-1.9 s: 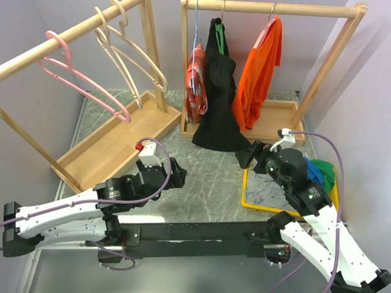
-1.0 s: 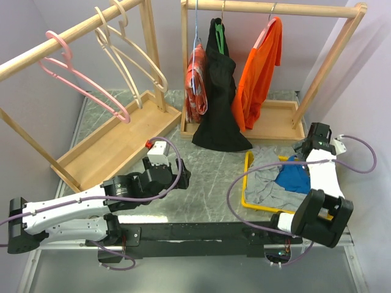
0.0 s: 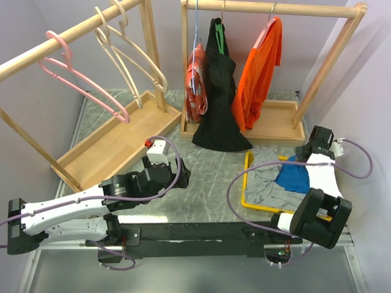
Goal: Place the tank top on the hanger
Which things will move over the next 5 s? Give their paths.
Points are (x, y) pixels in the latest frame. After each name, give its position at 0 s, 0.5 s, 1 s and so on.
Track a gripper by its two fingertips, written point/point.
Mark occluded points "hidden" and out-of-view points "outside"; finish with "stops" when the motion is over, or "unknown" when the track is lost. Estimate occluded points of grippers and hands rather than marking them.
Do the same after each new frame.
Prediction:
blue tank top: (298, 175) (303, 160) (309, 140) (293, 133) (267, 146) (240, 148) (198, 156) (195, 164) (199, 173) stops
robot's left gripper: (168, 170)/(189, 172) (166, 166)/(187, 168) (166, 161)/(188, 162) (157, 154)/(179, 153) (152, 150)/(173, 147) (146, 149)/(167, 144) (137, 153)/(154, 147) (162, 171)/(179, 170) (194, 151)/(209, 156) (188, 153)/(204, 160) (195, 153)/(201, 156)
robot's right gripper: (299, 155)/(299, 155) (324, 115)/(324, 115) (351, 85)/(351, 85) (327, 54)/(327, 54) (304, 80)/(304, 80) (219, 72)/(219, 72) (216, 124)/(216, 124) (216, 200)/(216, 200) (218, 204)/(218, 204) stops

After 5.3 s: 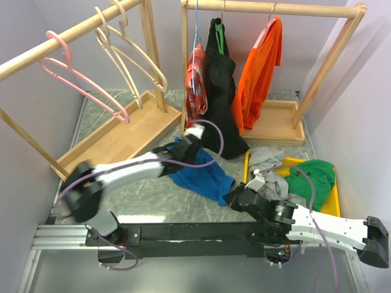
blue tank top: (200, 172) (206, 154) (203, 168) (195, 187) stops
pink plastic hanger: (84, 82) (84, 82) (84, 82) (84, 82) (84, 82) (84, 82) (84, 82) (86, 81) (87, 80) (85, 81) (91, 101)
robot's left gripper: (191, 156)/(191, 156) (171, 123)/(171, 123) (165, 149)/(165, 149) (157, 180)/(172, 179) (156, 136)/(167, 141) (99, 97)/(114, 87) (87, 92)/(108, 78) (86, 89)/(102, 80) (93, 86)/(93, 85) (90, 85)/(91, 84) (88, 108)/(89, 108)
robot's right gripper: (224, 196)/(224, 196) (253, 133)/(253, 133) (232, 153)/(232, 153) (217, 189)/(217, 189) (212, 184)/(222, 184) (212, 184)/(222, 184) (210, 185)/(220, 185) stops

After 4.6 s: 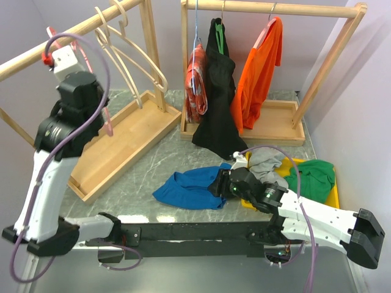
blue tank top: (194, 187) (194, 187) (194, 187) (194, 187) (194, 187) (195, 187) (204, 185) (208, 183) (210, 182) (211, 181) (212, 180)
pink plastic hanger: (85, 81) (93, 108) (111, 136) (137, 159) (153, 168) (165, 167) (173, 161) (175, 162) (176, 170) (177, 174) (180, 172)
robot's left gripper: (89, 89)/(90, 88) (89, 112)/(90, 112) (111, 144)/(112, 144) (129, 163)/(130, 163) (143, 176)/(144, 176) (150, 172)/(150, 172) (160, 165)/(161, 166) (160, 166)/(161, 167) (160, 173)/(160, 174) (161, 178)/(161, 179) (161, 176)/(161, 177)
robot's right gripper: (208, 188)/(218, 187) (208, 188)/(218, 188) (210, 186)/(220, 186) (216, 184)/(226, 184) (217, 183)/(227, 184) (216, 189)/(221, 189) (234, 168)/(234, 168) (238, 164)/(238, 164) (240, 162)/(240, 162) (239, 158)/(239, 158) (232, 150)/(232, 150)

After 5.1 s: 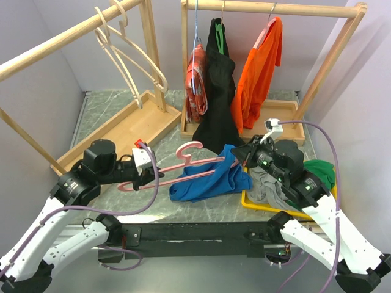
pink plastic hanger: (181, 170) (181, 171) (187, 169) (196, 166) (205, 164) (209, 166) (213, 168) (214, 167) (216, 166) stops
robot's left gripper: (164, 173)/(164, 174) (164, 175)/(164, 176) (170, 172)/(170, 173) (180, 168)/(180, 169) (189, 168)/(189, 168) (191, 170)/(192, 171) (197, 172)/(197, 172) (197, 170)/(198, 171) (199, 169)/(199, 170) (203, 170)/(204, 171) (202, 165)/(204, 168)
robot's right gripper: (232, 149)/(232, 149) (232, 148)/(232, 148) (223, 151)/(223, 151) (223, 153)/(228, 153) (223, 160)/(233, 154) (207, 148)/(220, 144) (208, 146)/(221, 144) (209, 151)/(223, 148) (213, 152)/(227, 149) (210, 150)/(223, 147) (218, 148)/(220, 148)

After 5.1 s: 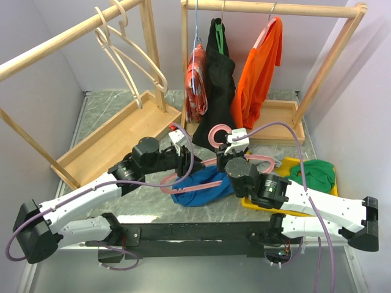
blue tank top: (210, 184) (209, 184) (209, 184) (209, 184) (208, 183) (207, 183) (211, 181) (210, 178) (207, 173) (204, 168) (207, 169)
pink plastic hanger: (218, 167) (220, 167) (221, 168) (223, 168) (223, 166) (222, 163) (242, 157) (242, 157) (241, 156) (231, 145) (223, 144)
robot's left gripper: (202, 162)/(205, 166) (192, 155)/(201, 161) (181, 161)/(188, 162) (186, 174)/(193, 174) (187, 173)/(187, 173) (182, 168)/(182, 168) (177, 172)/(177, 172) (178, 157)/(178, 157) (182, 146)/(182, 146) (188, 134)/(188, 134) (185, 128)/(196, 130)
robot's right gripper: (218, 148)/(220, 147) (219, 147)/(223, 147) (221, 149)/(225, 149) (223, 149)/(227, 148) (231, 146)/(234, 146) (228, 142)/(231, 142) (249, 138)/(253, 139) (246, 140)/(250, 141) (245, 138)/(249, 138) (233, 124)/(237, 125) (222, 124)/(226, 124)

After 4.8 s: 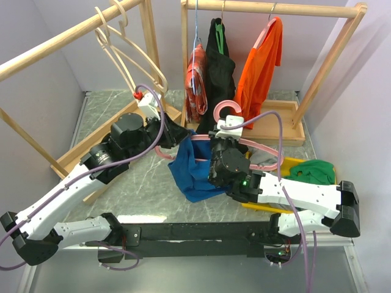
blue tank top: (203, 168) (213, 170) (212, 179) (211, 181) (209, 183) (206, 187) (197, 182) (180, 176) (145, 159) (130, 144) (115, 128)
pink plastic hanger: (220, 145) (227, 142) (219, 152) (218, 155) (212, 159) (196, 166) (179, 163) (151, 159) (116, 141) (99, 119) (85, 101)
black garment: (219, 100) (219, 100) (219, 100) (219, 100) (219, 100) (219, 100) (218, 98) (209, 93) (204, 93) stops
robot's left gripper: (189, 131)/(190, 131) (178, 121)/(192, 132) (185, 144)/(194, 158) (187, 161)/(192, 169) (189, 176)/(189, 177) (181, 184)/(182, 184) (167, 185)/(167, 185) (148, 180)/(148, 180) (119, 167)/(120, 167) (102, 143)/(103, 143) (94, 127)/(95, 127)
robot's right gripper: (223, 124)/(228, 125) (235, 120)/(240, 120) (220, 130)/(224, 129) (218, 132)/(222, 131) (210, 138)/(215, 137) (204, 149)/(227, 142) (222, 155)/(244, 150) (226, 155)/(248, 151) (222, 155)/(245, 151) (223, 153)/(246, 149) (225, 152)/(248, 148)

